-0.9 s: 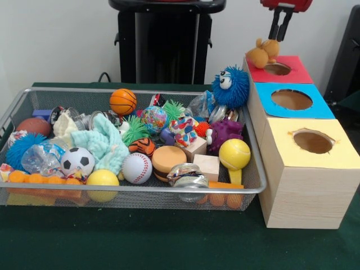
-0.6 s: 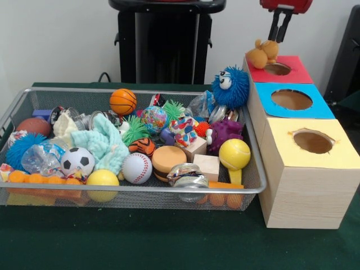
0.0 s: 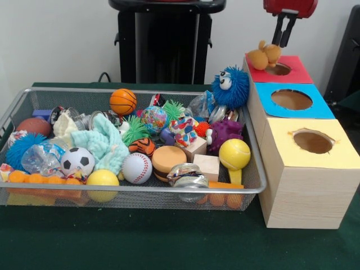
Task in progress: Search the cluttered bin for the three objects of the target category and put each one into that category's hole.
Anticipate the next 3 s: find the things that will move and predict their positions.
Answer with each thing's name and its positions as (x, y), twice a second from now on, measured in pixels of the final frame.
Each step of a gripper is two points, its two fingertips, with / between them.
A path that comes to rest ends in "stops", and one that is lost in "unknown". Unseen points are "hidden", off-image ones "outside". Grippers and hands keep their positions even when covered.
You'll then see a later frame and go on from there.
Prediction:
gripper: (275, 45)/(275, 45) (278, 46)/(278, 46) (279, 44)/(279, 44) (285, 43)/(285, 43) (286, 46)/(286, 46) (290, 47)/(290, 47) (270, 48)/(270, 48)

